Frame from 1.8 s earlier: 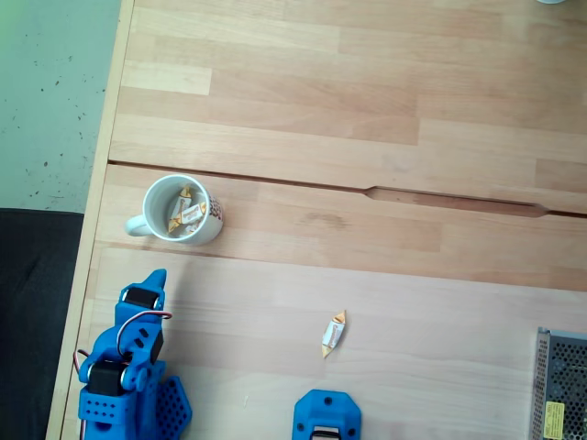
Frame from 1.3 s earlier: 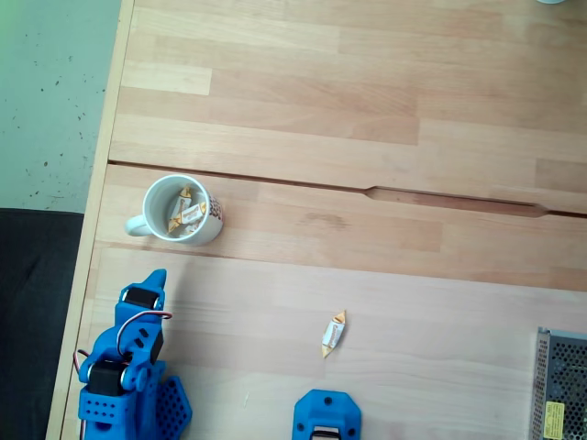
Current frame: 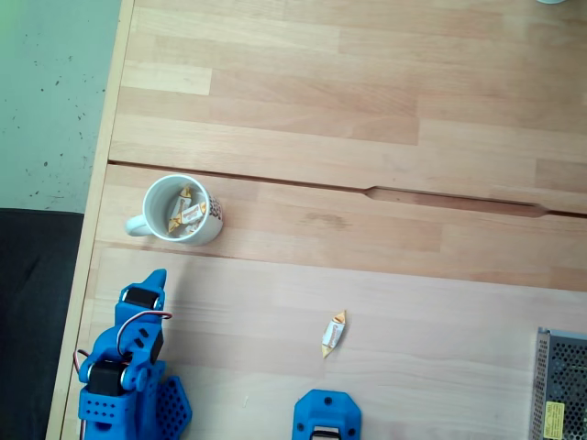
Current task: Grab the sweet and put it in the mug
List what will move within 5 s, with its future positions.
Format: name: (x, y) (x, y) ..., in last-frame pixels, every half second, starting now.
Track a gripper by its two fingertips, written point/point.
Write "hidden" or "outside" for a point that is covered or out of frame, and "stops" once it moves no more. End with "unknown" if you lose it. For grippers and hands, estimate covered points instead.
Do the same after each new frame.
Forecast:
blue robot gripper: (163, 269)/(161, 274) (163, 269)/(161, 274) (163, 269)/(161, 274) (157, 265)/(156, 269) (151, 260)/(150, 264) (140, 256)/(139, 261) (140, 255)/(139, 260) (181, 275)/(180, 279) (216, 309)/(214, 313) (223, 309)/(221, 313) (246, 310)/(243, 313)

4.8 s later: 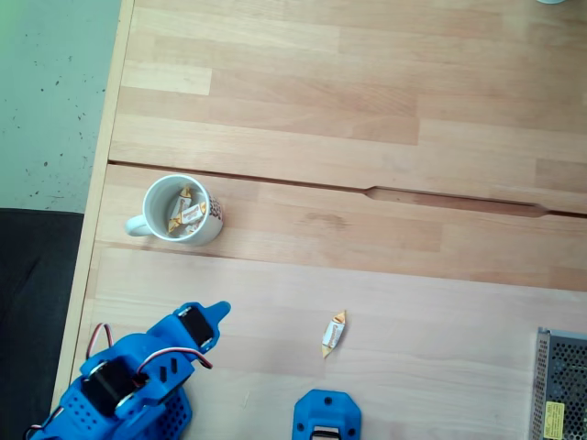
blue robot gripper: (228, 304)/(226, 308) (271, 318)/(268, 322) (273, 331)/(269, 333) (277, 334)/(272, 336) (282, 334)/(276, 336) (286, 334)/(279, 336) (299, 328)/(290, 332) (312, 323)/(302, 327) (325, 318)/(314, 322) (333, 331)/(320, 335) (338, 338)/(323, 342)

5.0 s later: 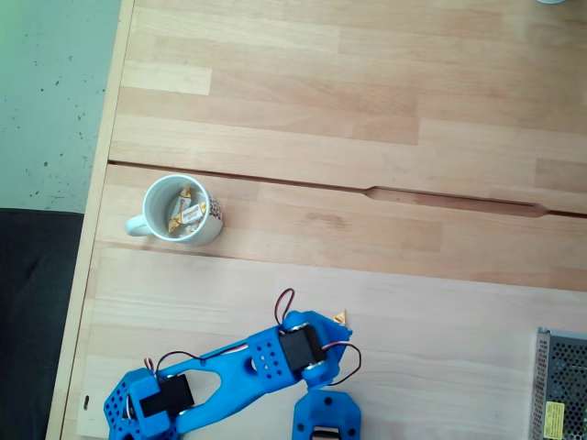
blue robot gripper: (338, 338)/(323, 342) (338, 337)/(324, 341) (339, 336)/(324, 340) (339, 334)/(323, 338) (339, 331)/(323, 335) (346, 345)/(327, 348) (352, 343)/(328, 348) (351, 341)/(326, 346) (350, 338)/(325, 343) (349, 334)/(323, 339) (349, 332)/(323, 337)

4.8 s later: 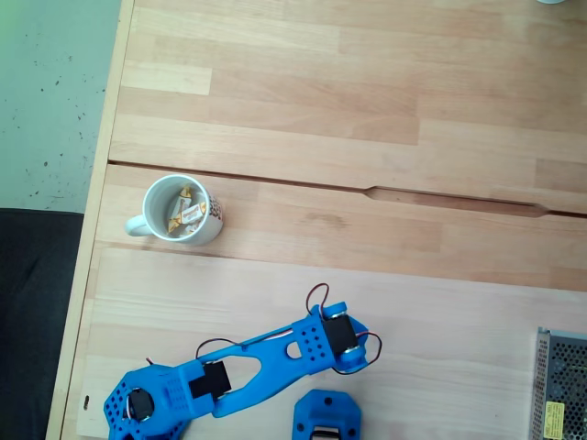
blue robot gripper: (349, 332)/(322, 337) (351, 331)/(324, 337) (353, 330)/(326, 336) (347, 331)/(322, 336) (344, 330)/(322, 335) (344, 329)/(325, 334) (342, 330)/(326, 334) (340, 330)/(327, 334) (339, 330)/(327, 334) (338, 330)/(327, 334) (335, 322)/(324, 326)

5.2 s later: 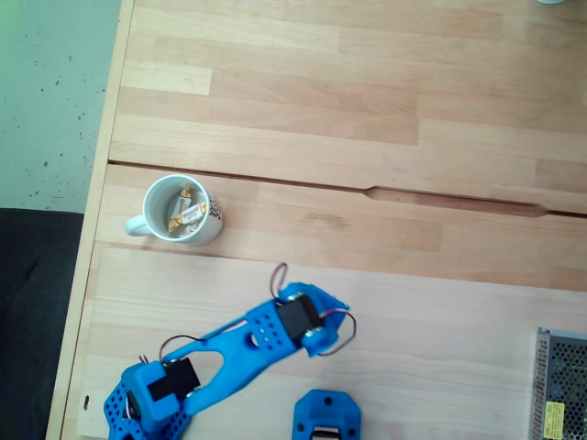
white and gold wrapped sweet: hidden (270, 247) (218, 225) (172, 214) (169, 214) (173, 220) (187, 228) stops
blue robot gripper: (332, 317)/(321, 321) (274, 245)/(264, 250) (223, 220)/(212, 227) (177, 207)/(166, 217) (177, 202)/(163, 219) (175, 195)/(158, 220) (182, 188)/(156, 220) (179, 192)/(152, 222) (155, 213)/(143, 226) (143, 236)/(139, 242) (144, 253)/(141, 258)

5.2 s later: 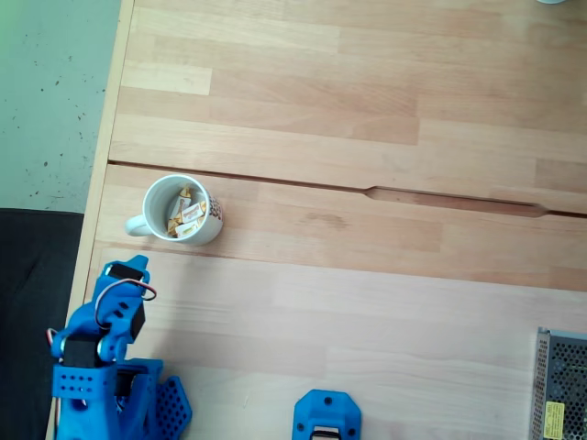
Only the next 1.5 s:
blue robot gripper: (145, 258)/(143, 262) (156, 266)/(154, 271) (155, 258)/(153, 262) (155, 260)/(153, 264)

